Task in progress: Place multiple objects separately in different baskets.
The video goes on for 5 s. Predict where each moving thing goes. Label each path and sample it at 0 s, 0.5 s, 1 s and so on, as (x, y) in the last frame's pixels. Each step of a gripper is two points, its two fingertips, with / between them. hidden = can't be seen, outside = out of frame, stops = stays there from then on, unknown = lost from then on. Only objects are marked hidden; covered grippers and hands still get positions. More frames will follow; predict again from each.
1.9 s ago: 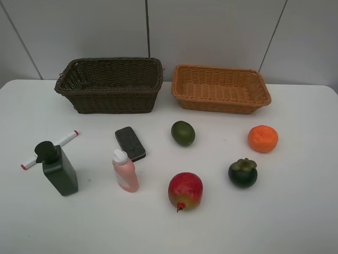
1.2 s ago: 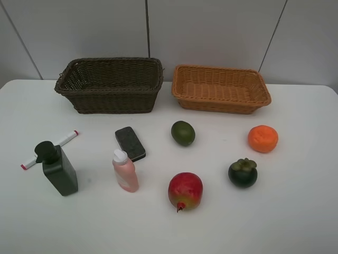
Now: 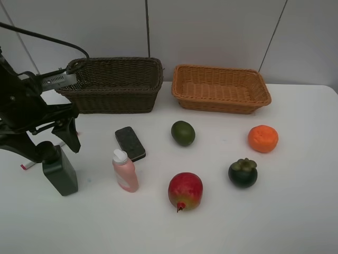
dark green bottle: (57, 169) (57, 169) (59, 170) (65, 152) (74, 121) (84, 89) (86, 77) stops
left gripper: (39, 162)/(77, 152) (41, 170)/(81, 161) (45, 169)/(74, 165) (51, 150)/(76, 147) (58, 119)/(83, 116) (65, 88)/(91, 85) (63, 68)/(93, 64) (37, 77)/(72, 74) (3, 130)/(28, 139) (21, 139)/(55, 149) (33, 153)/(62, 162)

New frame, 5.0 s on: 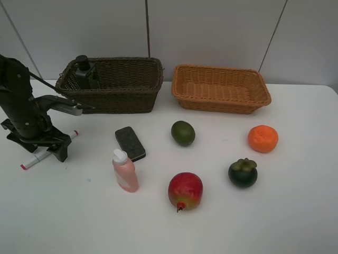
white marker with red ends: (50, 150) (51, 150) (64, 97) (80, 59) (102, 65) (109, 80) hidden hidden hidden hidden hidden
left gripper: (32, 152)/(63, 162) (45, 155)/(52, 158) (60, 102)/(68, 103) (77, 63)/(85, 62) (93, 59)/(107, 56) (90, 62)/(119, 58) (94, 94)/(128, 93) (98, 125)/(138, 128) (100, 159)/(144, 163) (108, 166)/(151, 168) (109, 173)/(150, 175)

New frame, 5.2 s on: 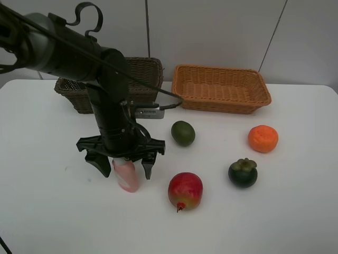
pink bottle with white cap: (125, 171) (125, 171) (125, 171) (125, 172) (126, 175) (127, 184) (130, 170) (126, 133) (122, 96) hidden hidden
left gripper: (107, 177)/(148, 179) (110, 175)/(150, 177) (110, 175)/(150, 177) (109, 177)/(148, 180) (113, 178)/(143, 181) (119, 176)/(137, 181) (122, 160)/(140, 165) (117, 119)/(136, 119) (111, 77)/(132, 73) (102, 59)/(132, 53) (86, 58)/(121, 49)

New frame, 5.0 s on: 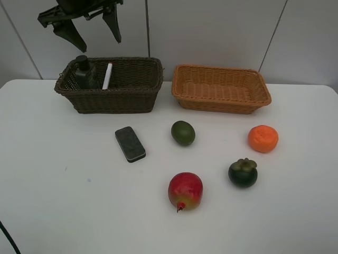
black board eraser: (130, 144) (130, 144) (130, 144) (130, 144) (131, 144) (132, 144) (129, 144) (130, 139) (138, 105) (124, 46) (124, 63)
left gripper: (84, 52)/(119, 43) (100, 121)/(135, 111) (113, 139)/(146, 131) (116, 146)/(148, 139) (119, 148)/(149, 141) (119, 150)/(149, 144) (118, 153)/(144, 148) (120, 148)/(143, 144) (128, 113)/(151, 109) (114, 54)/(134, 46) (100, 62)/(125, 57)

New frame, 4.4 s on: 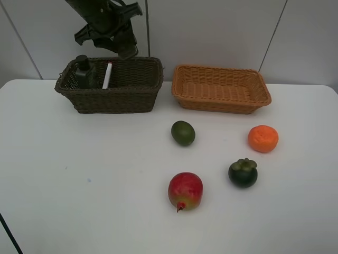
black board eraser: (124, 42) (124, 59) (124, 76) (125, 89) stops
left gripper: (117, 52)/(136, 43) (103, 61)/(127, 55) (88, 69)/(118, 67) (59, 73)/(97, 74) (9, 93)/(28, 91) outside outside outside outside outside outside

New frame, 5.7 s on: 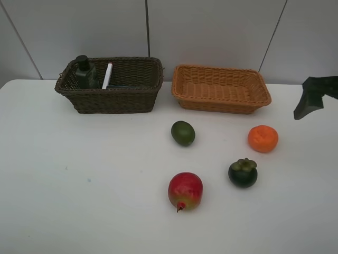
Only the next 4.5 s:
orange tangerine: (263, 139) (263, 139) (263, 139) (263, 112) (264, 86) (247, 91) (244, 89) (246, 93) stops
right gripper: (296, 120)/(337, 122) (256, 134)/(292, 135) (247, 143)/(279, 143) (246, 117)/(278, 117) (246, 91)/(276, 90) (236, 80)/(264, 81) (227, 81)/(258, 83) (209, 92)/(240, 91) (189, 122)/(219, 112) (172, 148)/(199, 131)

